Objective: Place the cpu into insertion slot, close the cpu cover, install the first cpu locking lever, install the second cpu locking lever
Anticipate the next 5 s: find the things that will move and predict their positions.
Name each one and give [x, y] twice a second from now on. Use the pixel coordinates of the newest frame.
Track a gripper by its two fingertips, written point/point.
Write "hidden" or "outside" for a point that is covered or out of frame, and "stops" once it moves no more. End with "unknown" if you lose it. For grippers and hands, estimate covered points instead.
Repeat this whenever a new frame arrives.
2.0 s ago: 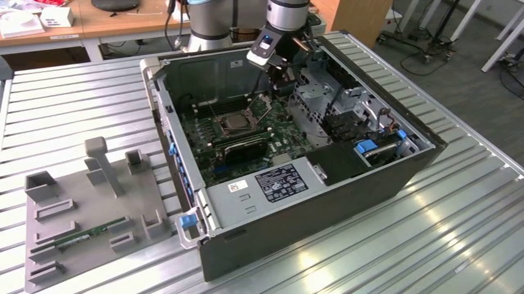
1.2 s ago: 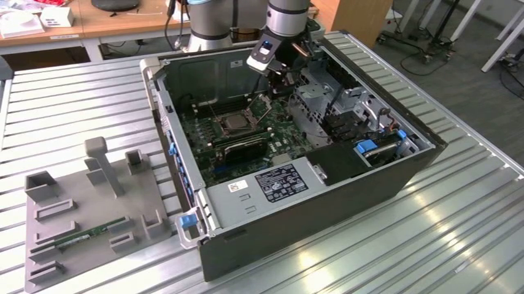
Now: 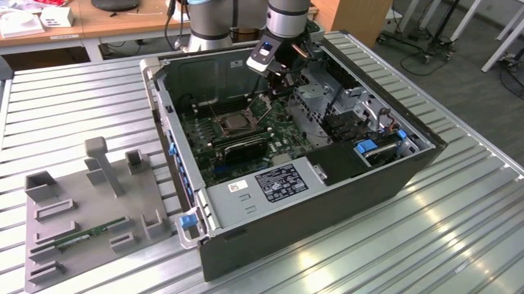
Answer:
metal CPU socket cover: [260, 108] [260, 108] [259, 108] [259, 107] [257, 107] [255, 106] [249, 111] [243, 116] [238, 121] stops
gripper: [274, 102]/[274, 102] [274, 102]/[273, 102] [273, 102]/[273, 102] [271, 102]/[271, 102] [269, 103]/[268, 103] [265, 104]/[265, 104] [261, 105]/[261, 105] [256, 107]/[256, 107] stops

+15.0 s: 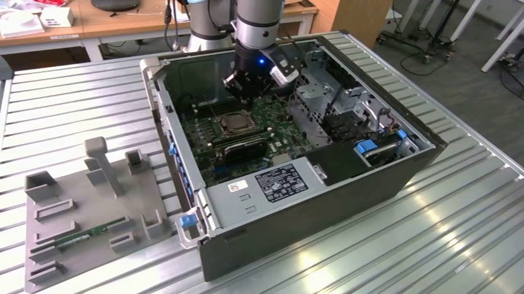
gripper: [248, 111]/[248, 111] [248, 111]/[248, 111] [249, 112]/[248, 112] [249, 113]/[249, 113] [248, 113]/[248, 114] [245, 115]/[245, 115] [242, 116]/[241, 116] [240, 116]/[240, 116] [240, 117]/[240, 117] [236, 118]/[236, 118] [231, 119]/[231, 120]

